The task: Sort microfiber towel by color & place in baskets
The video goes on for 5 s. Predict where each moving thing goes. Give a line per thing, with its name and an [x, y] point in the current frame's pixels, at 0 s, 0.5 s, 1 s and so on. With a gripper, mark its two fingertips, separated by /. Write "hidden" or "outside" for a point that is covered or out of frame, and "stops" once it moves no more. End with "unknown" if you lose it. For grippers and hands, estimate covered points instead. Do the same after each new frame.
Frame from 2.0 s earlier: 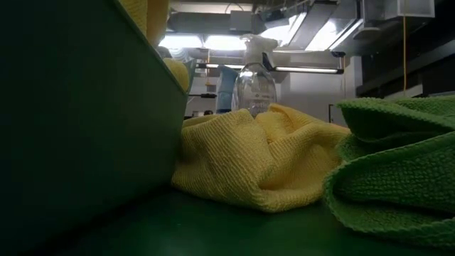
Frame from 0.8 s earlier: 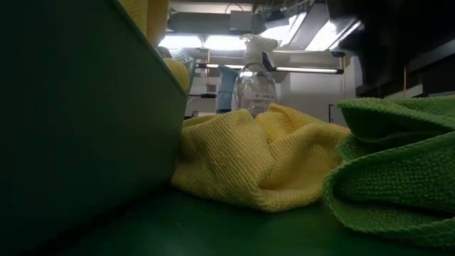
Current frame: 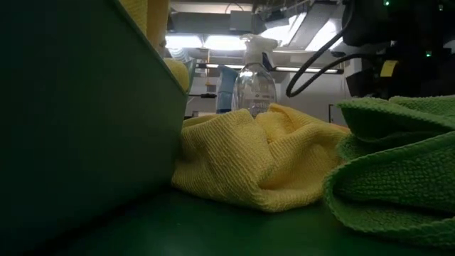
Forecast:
light green microfiber towel: hidden hidden [377, 98] [355, 64] [320, 41] [315, 38] [295, 35] [256, 25] [181, 7] hidden hidden
left gripper: [164, 44]/[161, 57] [207, 38]/[198, 57] [242, 10]/[231, 13] outside outside outside outside outside outside outside outside
right gripper: [387, 139]/[412, 139] [392, 134]/[398, 134] [368, 73]/[374, 72] outside outside outside outside outside outside outside outside

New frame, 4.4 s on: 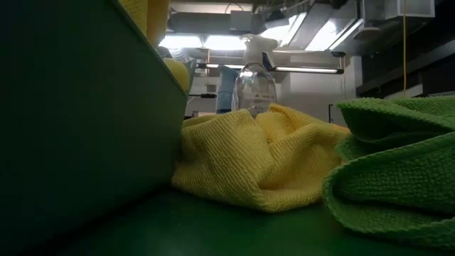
orange microfiber towel: hidden hidden hidden hidden hidden hidden hidden hidden hidden [182, 89] [200, 46]
left gripper: outside outside outside outside outside outside outside [149, 131]/[161, 131] [155, 115]/[159, 115] [166, 55]/[171, 55] outside
right gripper: outside outside outside [370, 60]/[405, 46] [370, 60]/[405, 46] [368, 59]/[403, 45] [363, 57]/[398, 38] [360, 55]/[395, 32] [359, 55]/[394, 31] [359, 54]/[393, 30] outside

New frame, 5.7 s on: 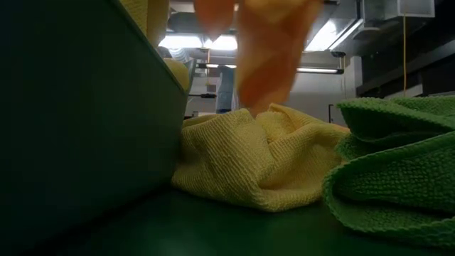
orange microfiber towel: [267, 32] [280, 31] [292, 30] [311, 28] [340, 22] [349, 49] [352, 83] [355, 112] [355, 123] [355, 132] [355, 132]
right gripper: outside outside outside outside outside outside outside [332, 107]/[337, 106] [338, 121]/[345, 121] [343, 130]/[353, 131] [345, 116]/[360, 118]

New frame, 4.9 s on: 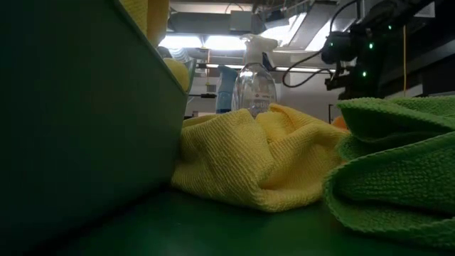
orange microfiber towel: hidden hidden hidden hidden hidden [385, 114] [328, 63] [319, 68] [326, 91] [332, 111] [337, 127]
right gripper: [343, 119]/[359, 122] [354, 101]/[365, 101] [359, 94]/[391, 98] [376, 115]/[397, 118] [393, 137]/[402, 137] [391, 99]/[397, 99] outside outside [336, 59]/[340, 58] [336, 82]/[341, 82] [338, 116]/[343, 116]

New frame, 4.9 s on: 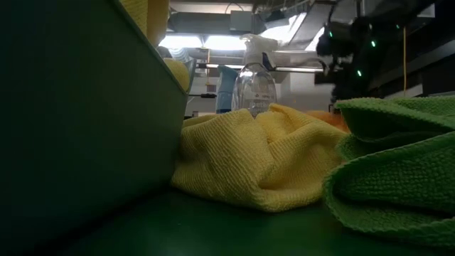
right gripper: [337, 114]/[342, 114] [343, 126]/[349, 126] [345, 130]/[355, 132] [349, 123]/[366, 126] [355, 109]/[372, 109] [358, 91]/[378, 84] [363, 63]/[391, 57] [415, 55]/[431, 41] [411, 70]/[434, 63] [406, 84]/[437, 85] [402, 98]/[439, 107]

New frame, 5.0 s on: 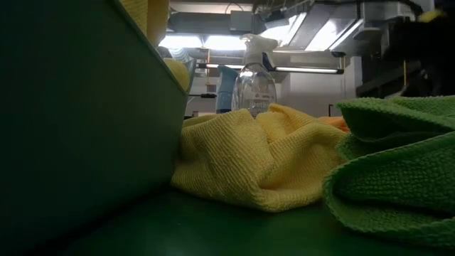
yellow microfiber towel: hidden hidden hidden [382, 30] [385, 18] [372, 13] [369, 13] [366, 13] hidden hidden [151, 13]
green microfiber towel: [405, 171] [399, 170] [393, 170] [388, 169] stops

